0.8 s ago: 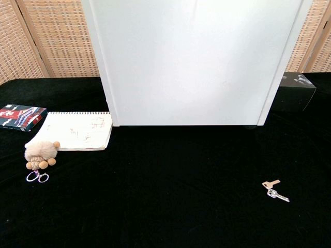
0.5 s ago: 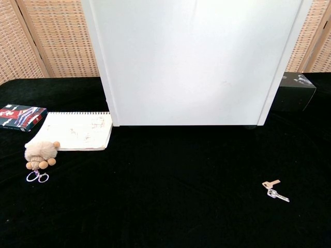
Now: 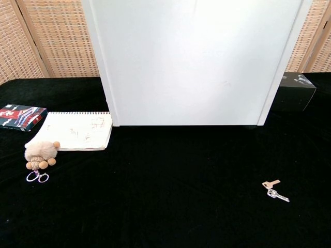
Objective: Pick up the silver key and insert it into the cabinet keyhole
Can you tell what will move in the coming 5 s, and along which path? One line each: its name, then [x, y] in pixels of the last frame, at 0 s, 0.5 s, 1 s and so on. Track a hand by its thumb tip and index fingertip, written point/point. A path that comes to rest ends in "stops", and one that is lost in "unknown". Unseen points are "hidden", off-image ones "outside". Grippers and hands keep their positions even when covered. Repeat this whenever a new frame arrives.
silver keys on a ring: [274, 191] [274, 191] [274, 191] [274, 191] [274, 191] [272, 190] [263, 178] [247, 133] [219, 63] [196, 21] [195, 7]
right robot hand: outside [288, 185]/[267, 171] [282, 191]/[265, 180] [277, 195]/[265, 187] [274, 192]/[267, 188] [270, 188]/[266, 185] [264, 174]/[260, 171] [254, 128]/[249, 126] [224, 50]/[220, 50] [202, 7]/[198, 7] outside

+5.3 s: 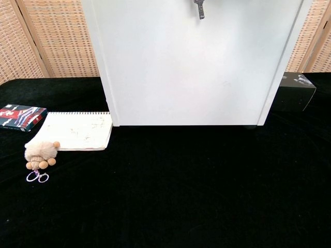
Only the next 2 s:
silver keys on a ring: [200, 3] [204, 1] [202, 1] [200, 7] [197, 11]

